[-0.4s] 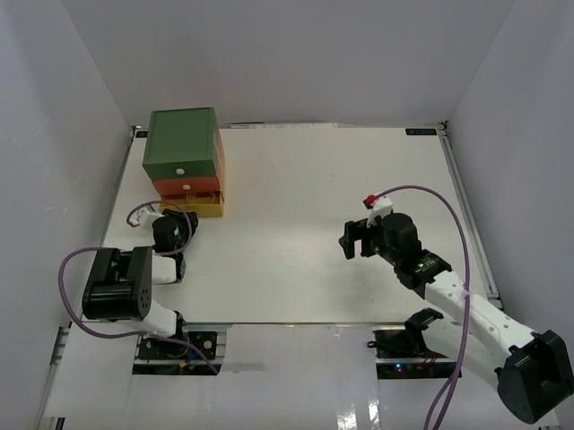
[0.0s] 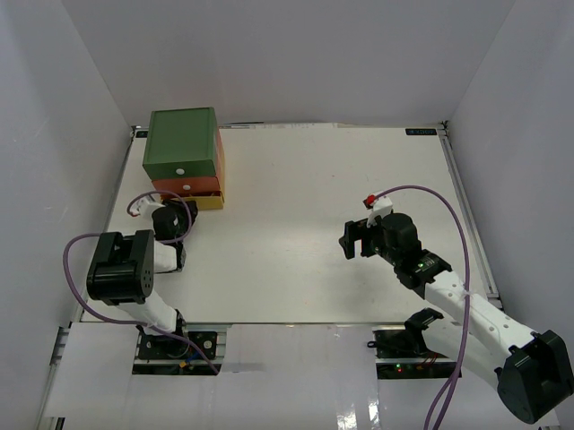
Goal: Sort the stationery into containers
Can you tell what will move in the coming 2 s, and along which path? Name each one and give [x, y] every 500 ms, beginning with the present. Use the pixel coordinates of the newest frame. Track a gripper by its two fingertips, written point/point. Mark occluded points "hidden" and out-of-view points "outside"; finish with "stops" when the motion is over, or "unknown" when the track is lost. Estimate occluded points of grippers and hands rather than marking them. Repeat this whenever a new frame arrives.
robot's left gripper: [188, 209]/[192, 201] [187, 205]/[194, 194] [188, 208]/[196, 194] [166, 186]/[187, 170] [144, 193]/[178, 189]
robot's right gripper: [340, 239]/[366, 230] [340, 238]/[366, 229] [346, 236]/[372, 227] [371, 214]/[402, 207] [409, 205]/[447, 201]

